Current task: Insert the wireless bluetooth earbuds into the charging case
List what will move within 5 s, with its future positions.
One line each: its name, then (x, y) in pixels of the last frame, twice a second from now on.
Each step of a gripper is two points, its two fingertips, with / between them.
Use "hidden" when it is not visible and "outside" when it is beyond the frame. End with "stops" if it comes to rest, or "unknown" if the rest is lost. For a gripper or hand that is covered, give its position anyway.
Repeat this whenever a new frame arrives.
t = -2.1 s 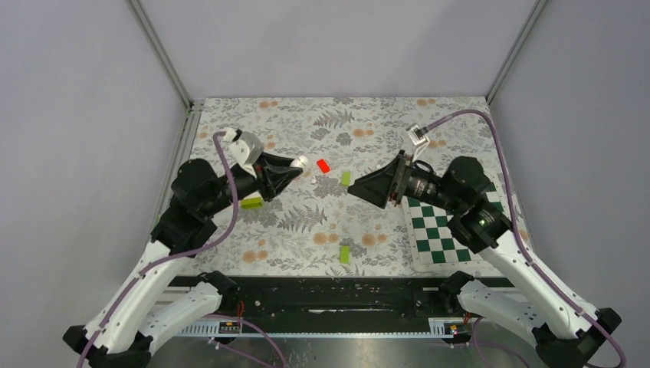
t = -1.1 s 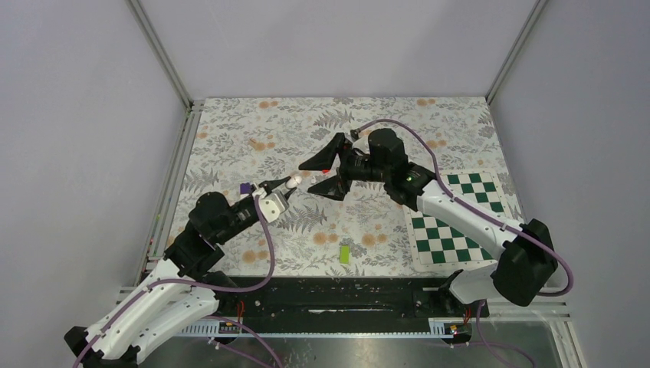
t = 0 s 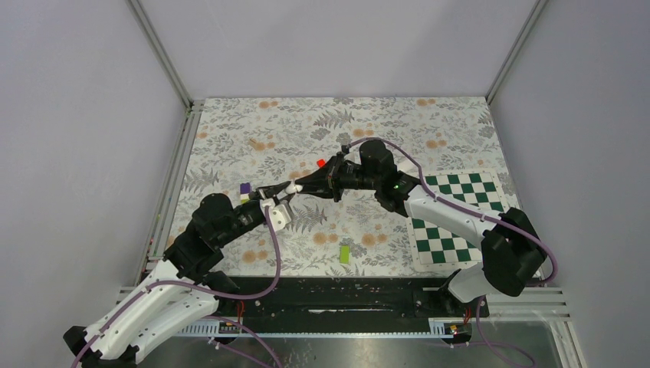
white charging case: (295, 188) (301, 185) (310, 181) (320, 183) (320, 182) (320, 182) (320, 182) (320, 181) (320, 181) (321, 182) (322, 188)
robot's left gripper: (292, 184)/(295, 191) (284, 170)/(302, 203) (272, 170)/(299, 194) (289, 190)/(305, 192) (310, 180)/(310, 176) (317, 183)/(315, 182) (318, 184)/(318, 184) (316, 185)/(316, 184) (316, 184)/(315, 183) (316, 184)/(316, 184) (321, 187)/(321, 187)
robot's right gripper: (297, 185)/(297, 187) (296, 182)/(297, 185) (308, 184)/(309, 187) (325, 183)/(325, 184) (326, 182)/(325, 183) (326, 183)/(325, 184) (326, 183)/(325, 185) (330, 184)/(333, 187) (331, 183)/(335, 186) (339, 186)/(345, 189) (357, 182)/(370, 184)

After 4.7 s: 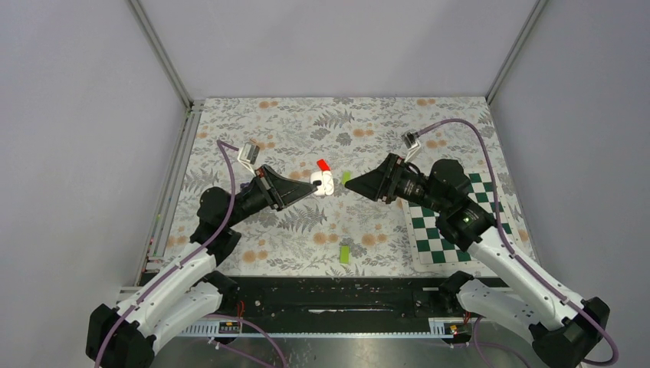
white charging case: (322, 183) (322, 193) (318, 199) (315, 200) (314, 197) (315, 196) (315, 194) (314, 193) stops
robot's left gripper: (317, 186)/(316, 185) (317, 194)/(318, 193) (311, 204)/(311, 204) (309, 198)/(307, 198) (307, 195)/(305, 196) (308, 195)/(305, 195) (308, 193)/(305, 193) stops
robot's right gripper: (346, 182)/(354, 183) (370, 192)/(388, 195) (367, 202)/(385, 206) (360, 188)/(370, 184) (353, 188)/(359, 182) (333, 189)/(330, 183) (330, 192)/(323, 187) (326, 197)/(321, 192) (321, 197)/(317, 194) stops

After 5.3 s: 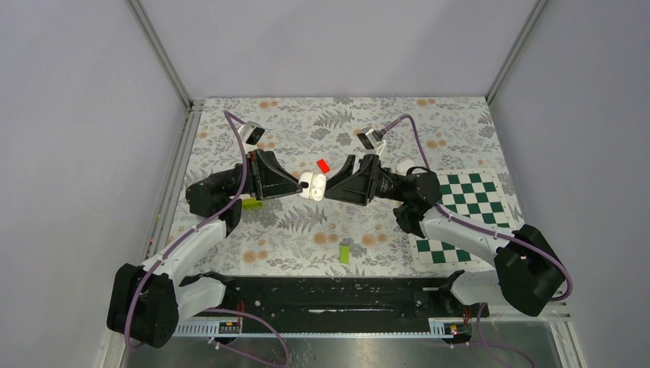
white charging case: (313, 186) (312, 184) (311, 184) (309, 185) (326, 189) (362, 198) (377, 206) stops
robot's left gripper: (306, 186)/(303, 186) (305, 184)/(302, 184) (305, 185)/(302, 185) (305, 185)/(302, 185) (301, 182)/(287, 183) (286, 174)/(306, 171) (296, 190)/(321, 188) (310, 178)/(324, 176) (307, 180)/(317, 177) (311, 182)/(317, 181) (311, 185)/(315, 184)
robot's right gripper: (324, 192)/(315, 190) (324, 191)/(316, 188) (319, 186)/(314, 185) (318, 186)/(314, 185) (318, 190)/(317, 190) (362, 196)/(367, 198) (380, 206)/(384, 208) stops

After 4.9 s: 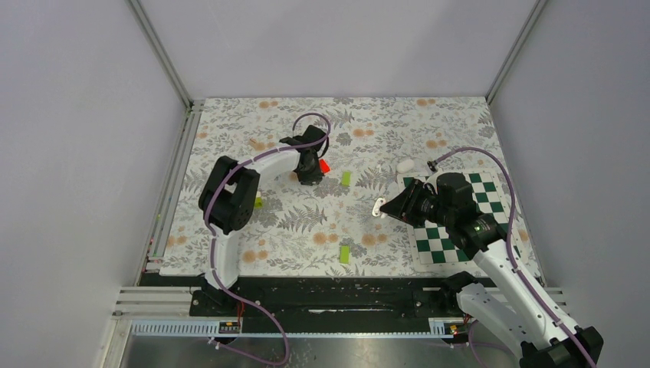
white charging case: (379, 207) (376, 207) (371, 206) (373, 200) (386, 200) (397, 204) (397, 205) (394, 207) (395, 214) stops
white earbud: hidden hidden (334, 204) (352, 209) (358, 208) stops
robot's left gripper: (312, 183)/(316, 182) (309, 185)/(312, 184) (314, 191)/(316, 192) (319, 198)/(323, 198) (330, 201)/(344, 203) (347, 200)/(361, 200) (357, 199)/(368, 197) (348, 202)/(360, 197) (351, 214)/(362, 208) stops
robot's right gripper: (381, 208)/(386, 210) (379, 207)/(384, 209) (374, 206)/(378, 208) (372, 198)/(377, 200) (387, 201)/(393, 203) (399, 206)/(405, 208) (399, 206)/(405, 208) (396, 208)/(402, 210) (395, 216)/(401, 217) stops

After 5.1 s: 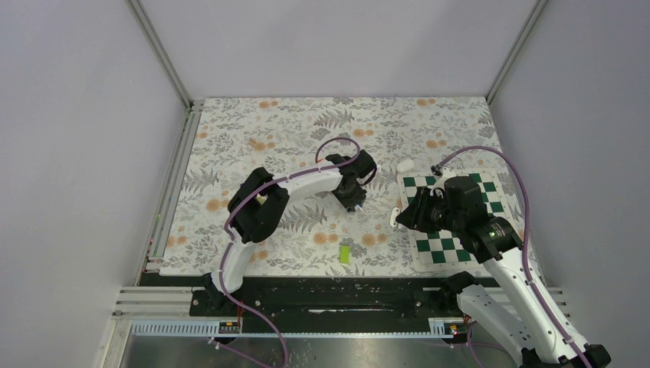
white charging case: (395, 218) (387, 216) (373, 213) (361, 209) (359, 208) (360, 207) (360, 205) (361, 200) hidden hidden hidden
robot's left gripper: (354, 209)/(358, 206) (351, 203)/(355, 201) (345, 178)/(350, 178) (340, 189)/(345, 190) (349, 199)/(352, 202) (345, 190)/(350, 191) (343, 186)/(347, 186) (347, 187)/(352, 186) stops
robot's right gripper: (397, 218)/(403, 219) (395, 216)/(401, 217) (372, 213)/(377, 215) (363, 206)/(366, 208) (360, 208)/(364, 210) (364, 203)/(367, 205) (362, 205)/(365, 209) (361, 195)/(363, 200) (358, 197)/(360, 202) stops

